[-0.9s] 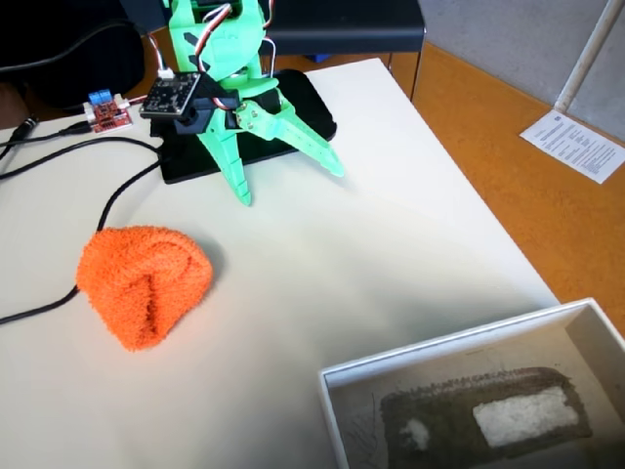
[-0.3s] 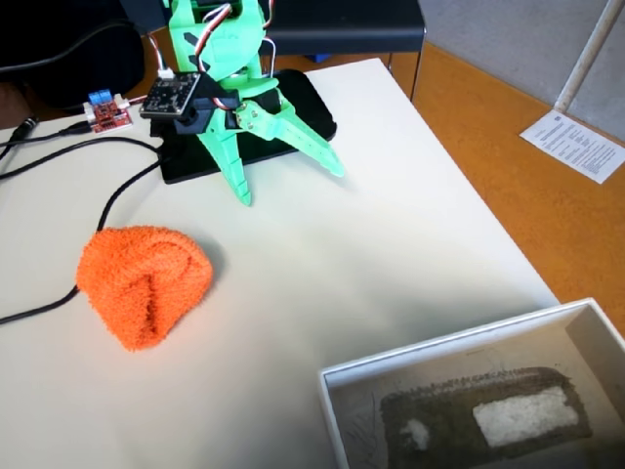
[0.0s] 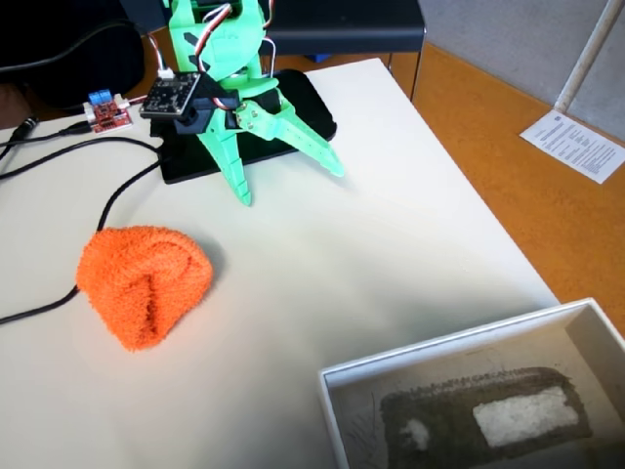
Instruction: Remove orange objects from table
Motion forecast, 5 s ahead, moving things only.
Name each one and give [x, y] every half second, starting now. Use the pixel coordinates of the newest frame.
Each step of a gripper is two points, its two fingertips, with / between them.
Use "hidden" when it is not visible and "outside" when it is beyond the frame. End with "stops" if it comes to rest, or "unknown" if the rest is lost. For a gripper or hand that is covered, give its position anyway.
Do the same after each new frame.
fuzzy orange sock: [145, 283] [145, 283] [145, 283] [145, 283] [145, 283] [145, 283] [145, 283] [145, 285] [145, 288] [133, 294] [359, 247]
green gripper: [248, 205]/[342, 175] [248, 205]/[342, 175] [248, 205]/[342, 175] [248, 205]/[342, 175] [248, 205]/[342, 175] [236, 189]/[365, 120] [134, 238]/[270, 212] [97, 268]/[227, 260] [103, 285]/[219, 280] [102, 295]/[173, 297] [284, 265]/[359, 247]

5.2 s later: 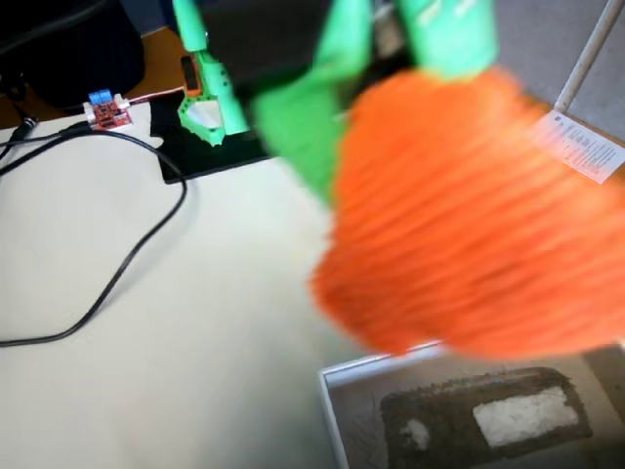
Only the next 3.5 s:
fuzzy orange sock: [474, 223] [557, 401] [503, 410] [588, 393] [590, 392] [594, 388] [604, 386] [611, 393]
green gripper: [376, 249]/[459, 220] [500, 415]/[576, 381] [430, 425]/[493, 396] [557, 415]/[615, 376] [559, 414]/[617, 375] [563, 412]/[620, 369] [573, 412]/[623, 362] [580, 418]/[623, 366]

